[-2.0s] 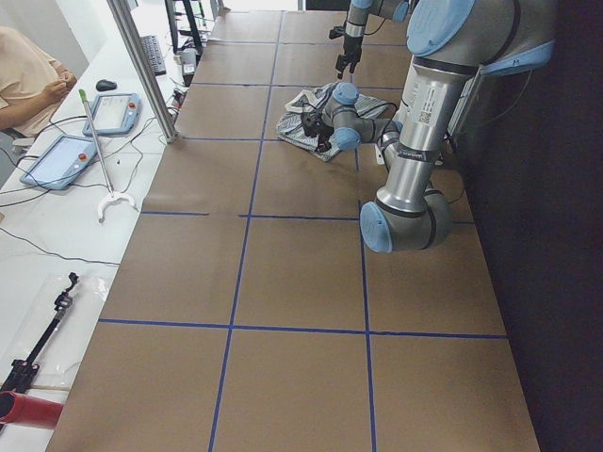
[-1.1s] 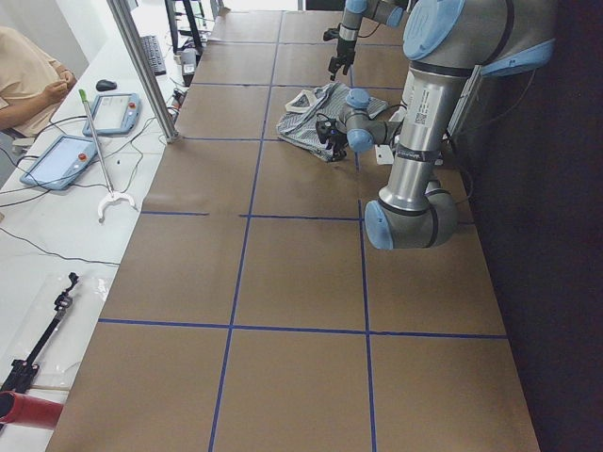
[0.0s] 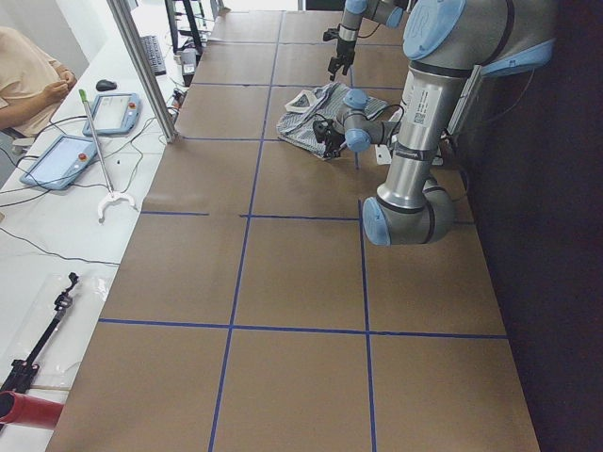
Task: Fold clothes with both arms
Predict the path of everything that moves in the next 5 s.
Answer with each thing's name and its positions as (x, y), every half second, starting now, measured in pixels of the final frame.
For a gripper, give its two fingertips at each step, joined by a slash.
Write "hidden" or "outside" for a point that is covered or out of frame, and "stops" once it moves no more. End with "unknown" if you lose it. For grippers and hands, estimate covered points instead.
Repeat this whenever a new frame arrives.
striped shirt: (330, 120) (317, 128) (303, 137) (295, 141) (288, 144) (282, 147) stops
robot's left gripper: (326, 158)/(325, 156) (311, 159)/(311, 159) (270, 161)/(270, 161) (228, 165)/(228, 164) (223, 166)/(224, 159) (242, 172)/(243, 159) stops
robot's right gripper: (333, 82)/(344, 77) (332, 82)/(343, 77) (329, 81)/(340, 76) (322, 79)/(334, 77) (313, 86)/(326, 85) (301, 111)/(311, 105) (300, 132)/(304, 119) (301, 136)/(303, 121) (301, 128)/(300, 113) (297, 112)/(295, 97) (288, 114)/(288, 99)

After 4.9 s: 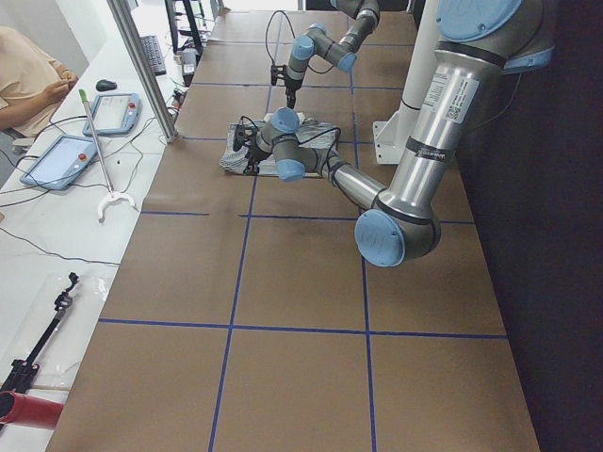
robot's right gripper: (289, 112)/(289, 97) (280, 122)/(283, 108) (261, 129)/(266, 115) (257, 124)/(261, 110) (269, 116)/(275, 105) (298, 121)/(304, 116) (315, 127)/(322, 122) (326, 128)/(334, 122) stops

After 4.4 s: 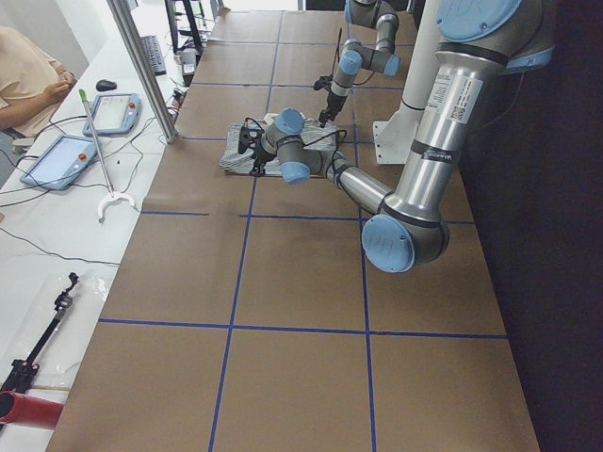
robot's left gripper: (252, 174)/(254, 159) (253, 175)/(254, 160) (253, 174)/(254, 160) (253, 174)/(254, 159) (264, 164)/(263, 149) (310, 154)/(306, 140) (332, 164)/(327, 153) (337, 170)/(333, 161) (341, 174)/(337, 165) (342, 176)/(339, 168) (341, 173)/(341, 172)

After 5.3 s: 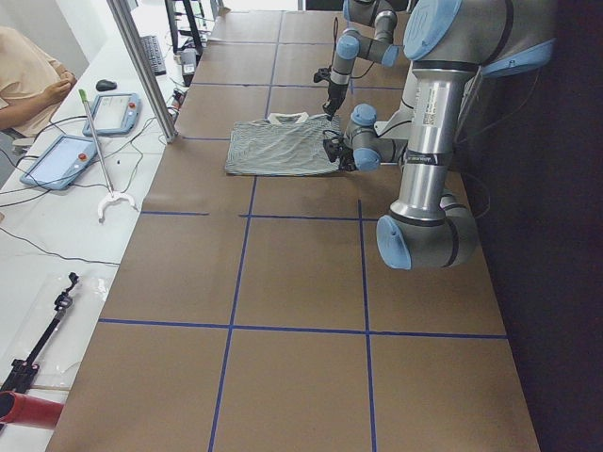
striped shirt: (285, 146) (285, 144) (286, 142) (285, 141) (280, 142) (276, 142) (273, 143) stops
robot's left gripper: (341, 169)/(341, 168) (347, 148)/(347, 148) (340, 139)/(340, 139) (300, 135)/(300, 134) (274, 142)/(274, 142) (259, 149)/(259, 148) (242, 160)/(242, 159) (234, 157)/(234, 153) (238, 139)/(238, 136) (242, 139)/(242, 138) (242, 140)/(242, 140)
robot's right gripper: (330, 121)/(331, 121) (339, 113)/(339, 113) (327, 100)/(327, 100) (289, 102)/(290, 102) (269, 108)/(270, 108) (264, 112)/(265, 112) (250, 117)/(256, 116) (229, 104)/(243, 103) (250, 120)/(261, 118) (270, 137)/(271, 137) (267, 141)/(267, 141)

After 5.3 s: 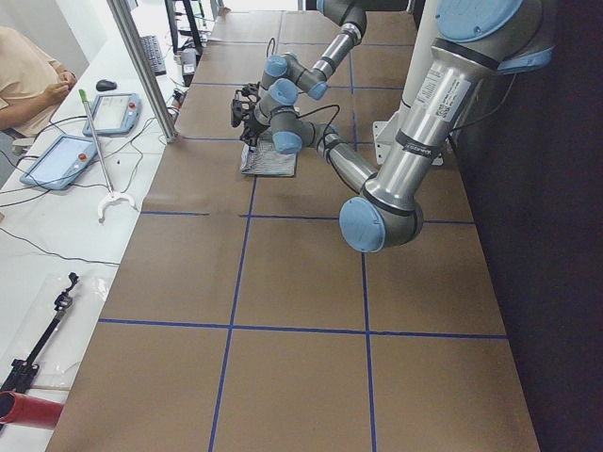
robot's left gripper: (243, 140)/(243, 140) (244, 142)/(244, 142) (260, 143)/(260, 143) (260, 145)/(260, 145) (250, 151)/(250, 151) (219, 154)/(219, 154) (210, 163)/(210, 163) (208, 196)/(208, 195) (182, 232)/(182, 232) (210, 271)/(211, 270) (274, 311)/(280, 288)
robot's right gripper: (258, 137)/(258, 137) (236, 121)/(236, 121) (225, 106)/(225, 106) (230, 94)/(230, 94) (236, 92)/(236, 92) (239, 91)/(239, 91) (244, 84)/(244, 84) (254, 55)/(254, 55) (267, 20)/(267, 20) (289, 9)/(289, 8) (300, 15)/(300, 10)

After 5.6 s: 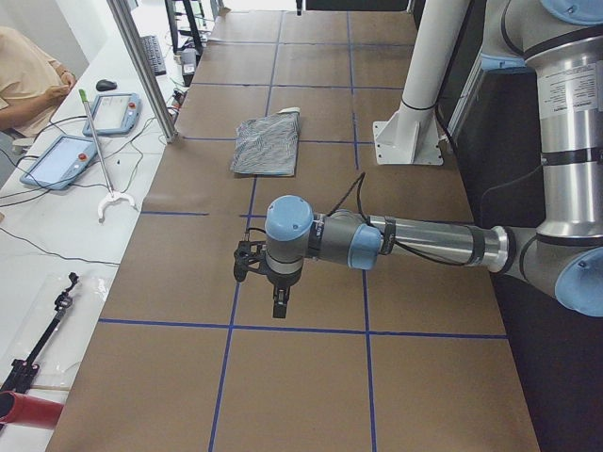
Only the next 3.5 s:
robot's left gripper: (279, 312)/(283, 280) (278, 306)/(282, 274) (272, 305)/(276, 273) (264, 302)/(269, 269) (276, 321)/(277, 287) (275, 326)/(276, 293) stops

